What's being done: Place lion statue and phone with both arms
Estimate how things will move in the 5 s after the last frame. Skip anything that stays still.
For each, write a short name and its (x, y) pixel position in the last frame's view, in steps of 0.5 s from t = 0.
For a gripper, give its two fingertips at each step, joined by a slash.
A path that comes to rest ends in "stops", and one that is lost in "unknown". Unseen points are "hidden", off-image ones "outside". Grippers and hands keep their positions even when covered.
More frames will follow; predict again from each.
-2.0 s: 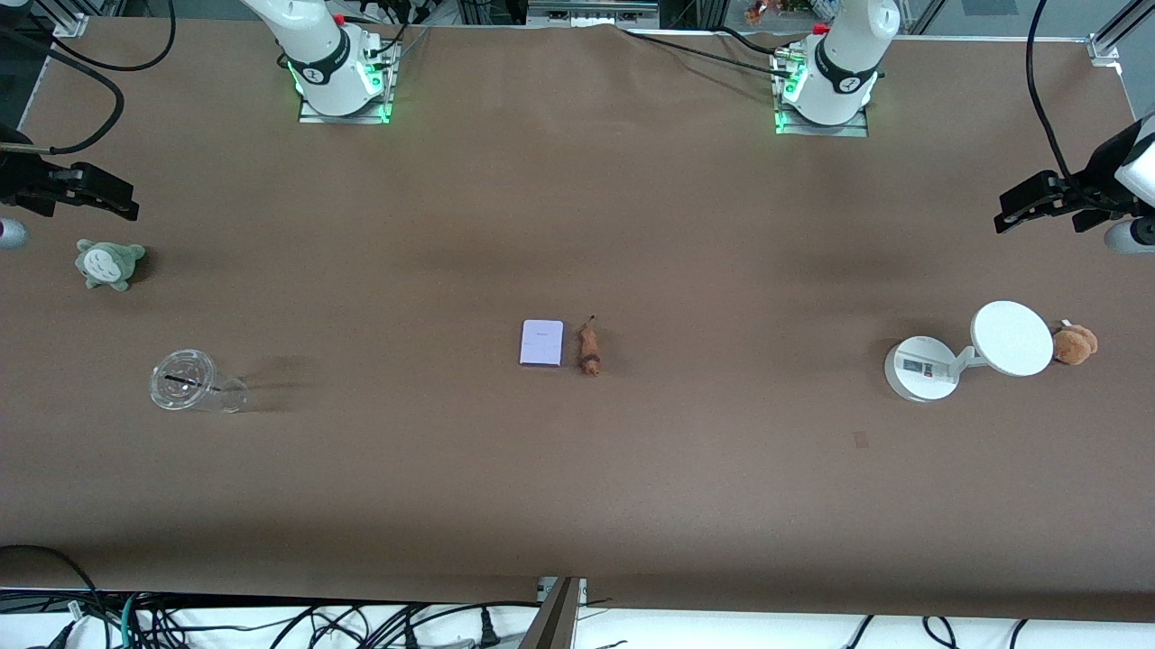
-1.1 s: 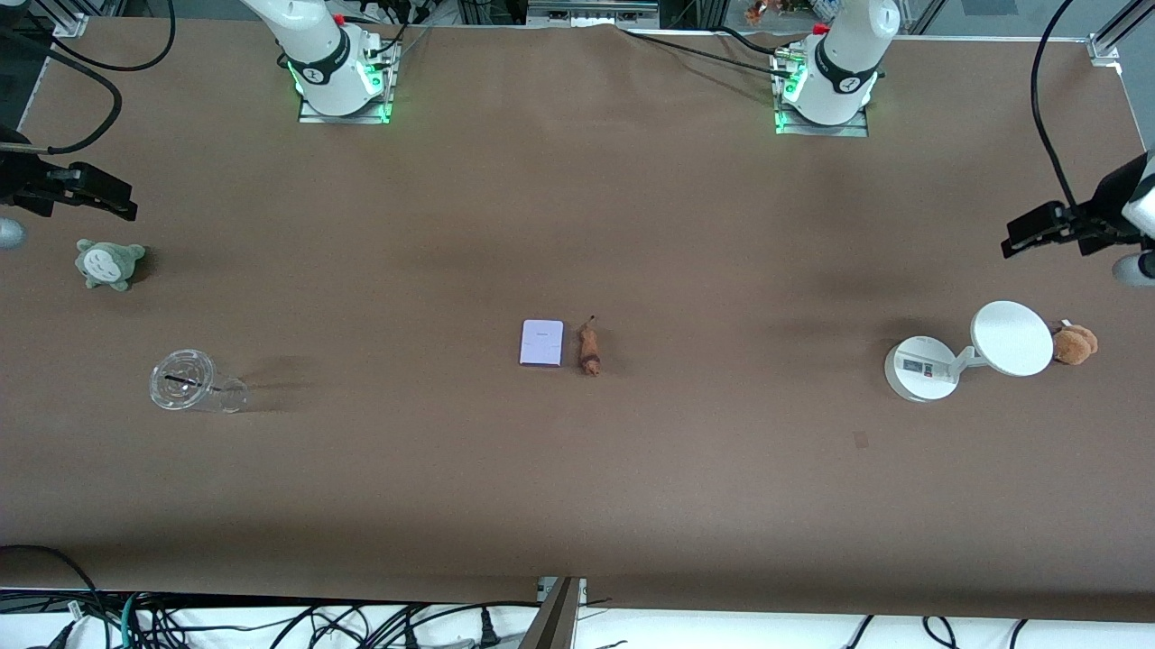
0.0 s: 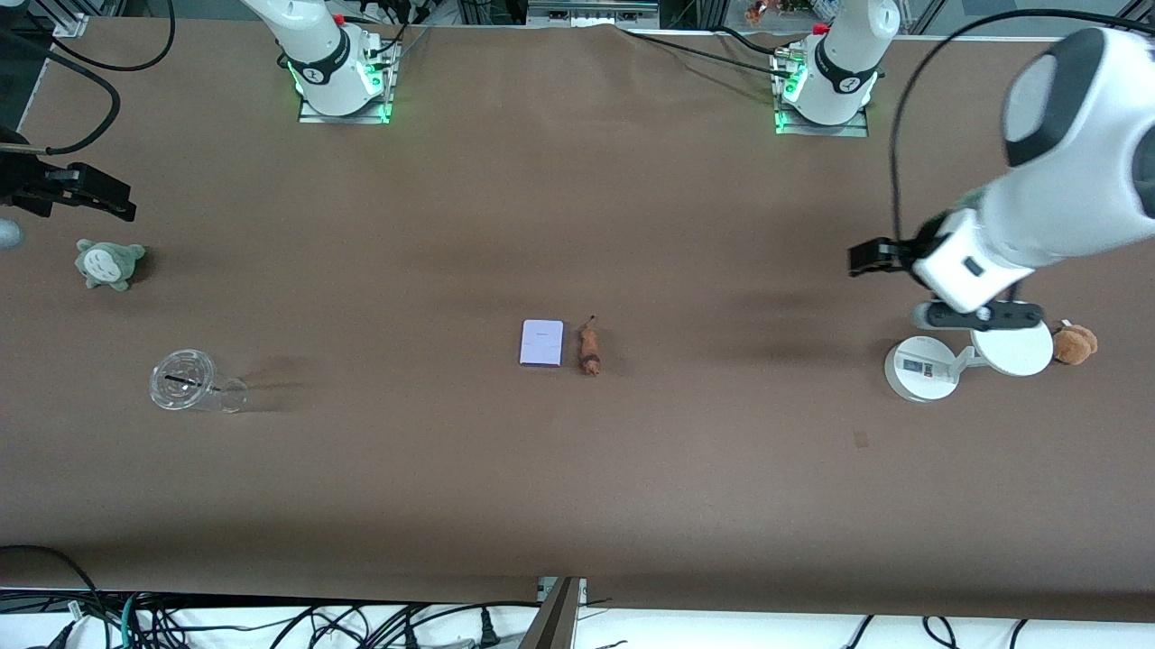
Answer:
brown lion statue: (588, 348) (588, 348) (588, 348) (588, 348) hidden hidden hidden hidden (774, 382) (848, 380) (837, 373)
robot's left gripper: (854, 269)/(919, 271) (715, 287)/(772, 271) (622, 329)/(665, 302) (578, 333)/(618, 307) (562, 349)/(606, 331) (559, 349)/(599, 340) (576, 354)/(593, 352) (672, 382)/(690, 380) (754, 383)/(772, 380) (834, 378)/(850, 375) (828, 370)/(845, 368)
robot's right gripper: (53, 210)/(130, 214) (53, 213)/(129, 217) (64, 214)/(140, 217) (86, 216)/(156, 216) (120, 238)/(186, 235) (177, 256)/(241, 249) (244, 282)/(304, 278) (317, 302)/(375, 301) (436, 312)/(488, 315) (509, 321)/(555, 326) (520, 326)/(565, 331)

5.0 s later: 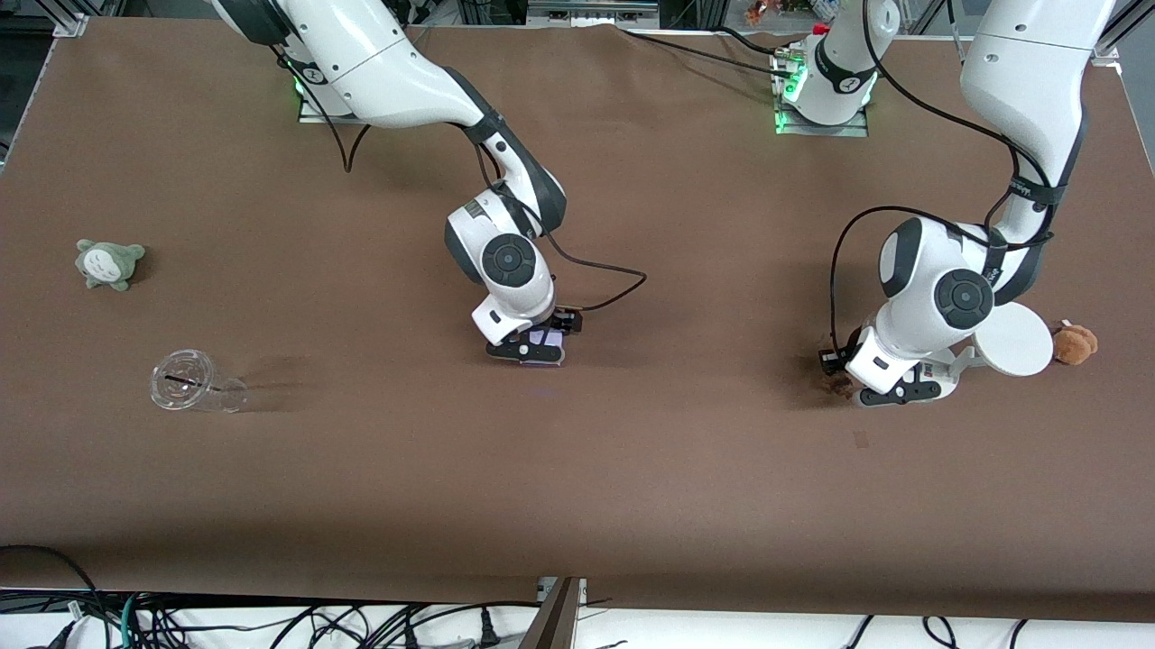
lavender folded phone: (541, 343) (541, 343) (541, 343) (521, 353) (487, 370) (407, 387) (325, 392) (313, 393) (302, 397) stops
robot's left gripper: (828, 370)/(845, 368) (826, 367)/(842, 366) (820, 368)/(849, 364) (818, 357)/(868, 353) (916, 245)/(987, 236) (997, 204)/(1071, 190) (995, 202)/(1068, 188) (1004, 201)/(1076, 187) (1016, 228)/(1088, 220) (1010, 228)/(1083, 220) (1000, 224)/(1073, 219)
robot's right gripper: (520, 326)/(565, 331) (522, 328)/(567, 332) (521, 328)/(566, 333) (521, 333)/(563, 337) (510, 350)/(551, 353) (385, 373)/(429, 375) (285, 378)/(328, 381) (291, 381)/(333, 382) (282, 385)/(324, 387) (282, 388)/(324, 390) (275, 392)/(323, 393)

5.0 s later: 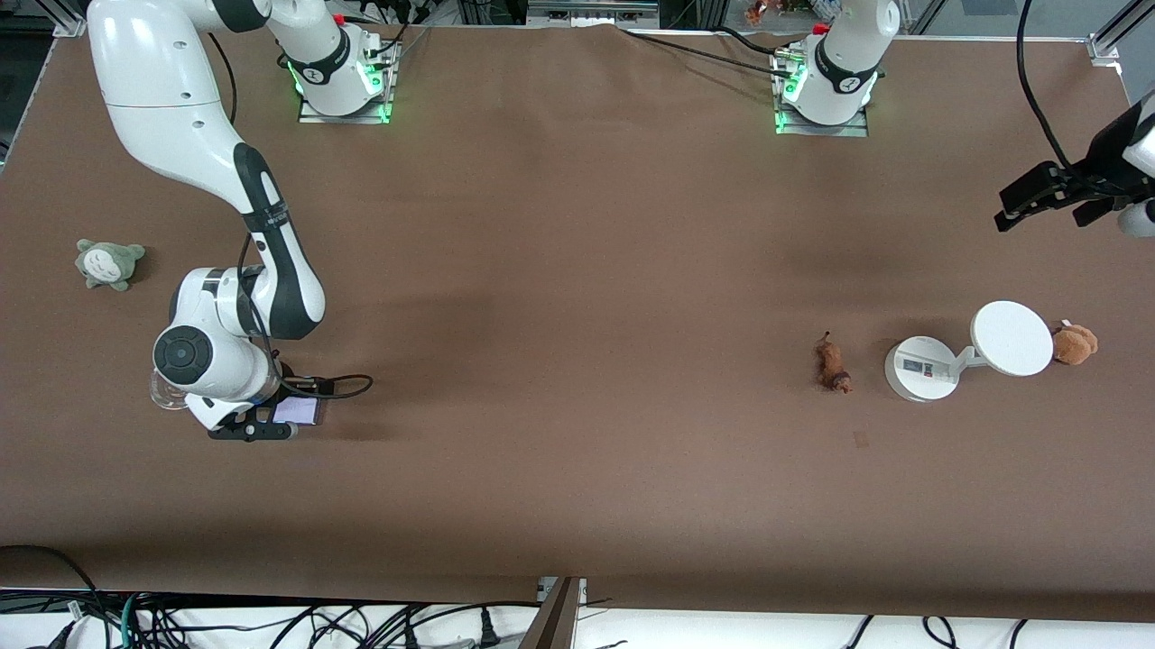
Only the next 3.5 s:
robot's right gripper: (275, 392)/(323, 393) (254, 390)/(307, 388) (189, 314)/(251, 309) (110, 246)/(179, 242) (118, 221)/(191, 213) (118, 222)/(191, 213) (86, 222)/(164, 215) (82, 214)/(161, 208)

